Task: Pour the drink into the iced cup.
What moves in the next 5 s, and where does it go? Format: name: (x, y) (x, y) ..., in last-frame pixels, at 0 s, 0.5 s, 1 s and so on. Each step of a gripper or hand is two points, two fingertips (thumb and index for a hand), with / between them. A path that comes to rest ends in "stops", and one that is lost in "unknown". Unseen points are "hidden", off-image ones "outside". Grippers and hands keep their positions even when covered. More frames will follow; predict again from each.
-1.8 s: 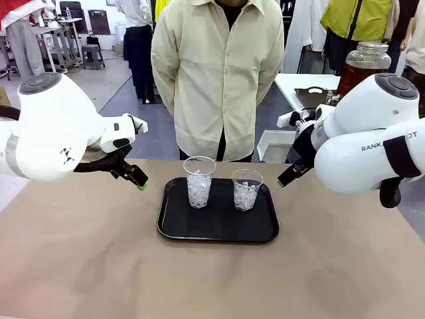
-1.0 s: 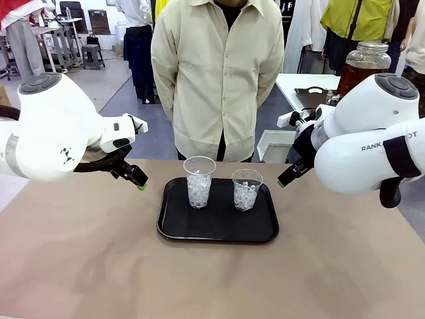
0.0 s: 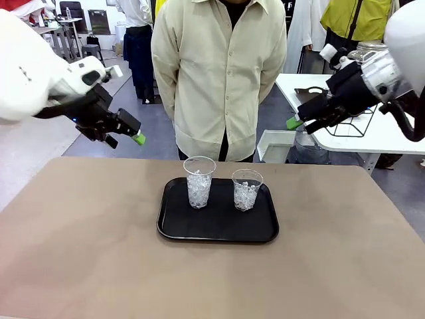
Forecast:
hand on the right: outside outside outside outside outside outside outside (292, 124)/(297, 128) (281, 131)/(284, 140) (263, 143)/(261, 159) (255, 147)/(251, 167)
robot's left gripper: (142, 142)/(117, 144) (139, 139)/(121, 160) (140, 140)/(121, 160) (130, 131)/(117, 156) (126, 136)/(124, 163) (138, 132)/(135, 159) (137, 126)/(135, 153) stops
robot's right gripper: (306, 132)/(288, 126) (305, 144)/(293, 126) (306, 146)/(294, 128) (311, 148)/(302, 125) (313, 153)/(315, 123) (310, 155)/(312, 124) stops

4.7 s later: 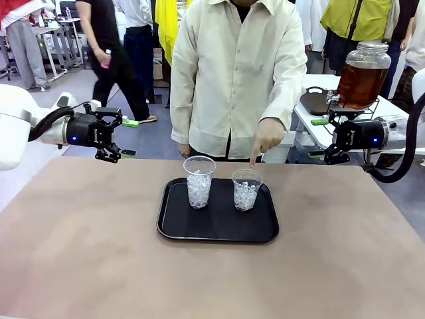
hand on the left: (188, 158)/(184, 157) (182, 159)/(178, 159) (176, 160)/(171, 161) (171, 161)/(166, 162) (173, 161)/(168, 162) (181, 156)/(177, 156) (184, 154)/(180, 154) (182, 156)/(178, 157) (179, 158)/(174, 158) stops
robot's right gripper: (309, 154)/(312, 124) (309, 154)/(312, 124) (308, 153)/(314, 128) (308, 155)/(313, 130) (308, 156)/(313, 130) (308, 156)/(313, 130) (308, 156)/(313, 130) (308, 156)/(313, 130) (308, 150)/(317, 132) (308, 155)/(317, 153) (308, 156)/(317, 156)

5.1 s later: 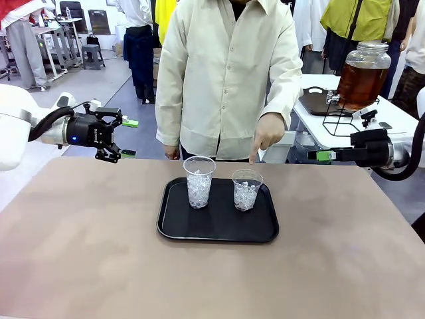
hand on the right: (255, 144)/(251, 164) (256, 144)/(252, 164) (257, 145)/(253, 165) (257, 147)/(252, 166) (257, 149)/(252, 168) (257, 152)/(254, 167) (257, 155)/(258, 164) (257, 158)/(261, 161) stops
robot's right gripper: (308, 156)/(317, 156) (296, 160)/(305, 174) (287, 170)/(292, 189) (286, 171)/(291, 190) (280, 173)/(284, 191) (265, 180)/(270, 198) (258, 180)/(261, 197) (253, 181)/(257, 198) (246, 183)/(250, 200) (239, 182)/(242, 199) (237, 186)/(238, 197)

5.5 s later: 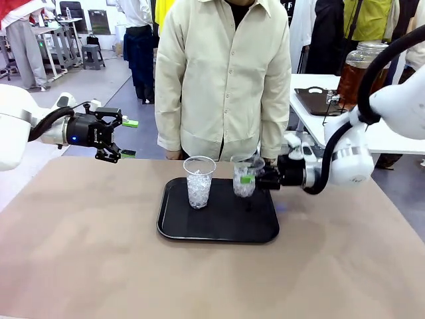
short clear plastic cup with ice: (246, 175) (248, 158) (250, 142) (251, 132) (251, 132) (251, 132) (251, 132) (251, 131) (253, 129) stops
hand on the left: (179, 161)/(174, 162) (180, 161)/(174, 162) (180, 161)/(174, 162) (180, 161)/(175, 162) (180, 160)/(175, 161) (183, 158)/(179, 159) (185, 156)/(181, 158) (184, 158)/(179, 159) (181, 158)/(177, 159) stops
hand on the right: (262, 160)/(266, 163) (261, 145)/(263, 148) (261, 129)/(259, 134) (258, 116)/(249, 120) (254, 110)/(232, 112) (255, 117)/(234, 122) (255, 117)/(234, 122) (255, 117)/(234, 122) (256, 114)/(236, 120) stops
robot's right gripper: (237, 172)/(239, 181) (242, 126)/(245, 132) (242, 128)/(246, 134) (242, 128)/(246, 134) (242, 128)/(246, 134) (242, 128)/(246, 134) (242, 128)/(246, 134) (242, 128)/(245, 134) (248, 127)/(253, 136) (272, 126)/(277, 137) (297, 144)/(305, 159)

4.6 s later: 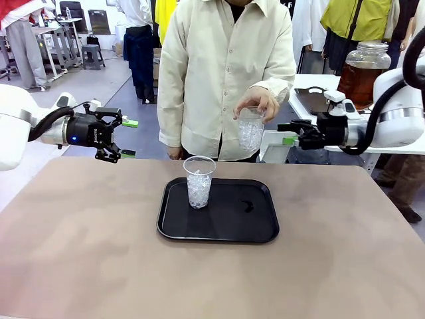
short clear plastic cup with ice: (251, 128) (251, 127) (251, 127) (253, 125) (264, 120) (284, 114) (299, 110) (313, 113) (320, 116) stops
hand on the left: (180, 159)/(175, 159) (180, 159)/(175, 160) (179, 159)/(175, 160) (184, 159)/(179, 161) (218, 158)/(212, 162) (269, 137)/(266, 142) (307, 108)/(307, 114) (327, 96)/(326, 102) (337, 87)/(336, 93) (340, 90)/(337, 96) (341, 92)/(337, 99)
hand on the right: (255, 112)/(234, 118) (255, 112)/(235, 118) (255, 111)/(235, 117) (257, 110)/(238, 115) (264, 106)/(254, 111) (277, 104)/(280, 104) (291, 100)/(307, 96) (306, 105)/(317, 109) (311, 109)/(317, 115) stops
robot's right gripper: (277, 128)/(283, 140) (299, 147)/(308, 161) stops

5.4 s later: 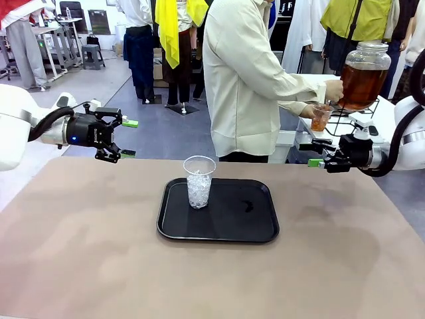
short clear plastic cup with ice: (321, 118) (321, 118) (321, 118) (319, 105) (315, 90) (316, 84) (321, 89) stops
hand on the right: (311, 110)/(317, 118) (311, 111)/(317, 118) (311, 111)/(317, 118) (311, 98)/(317, 105) (310, 82)/(316, 90) (316, 75)/(321, 83) (318, 79)/(324, 87) (300, 83)/(308, 90) (276, 120)/(278, 124) (271, 131)/(270, 136) (258, 144)/(260, 148)

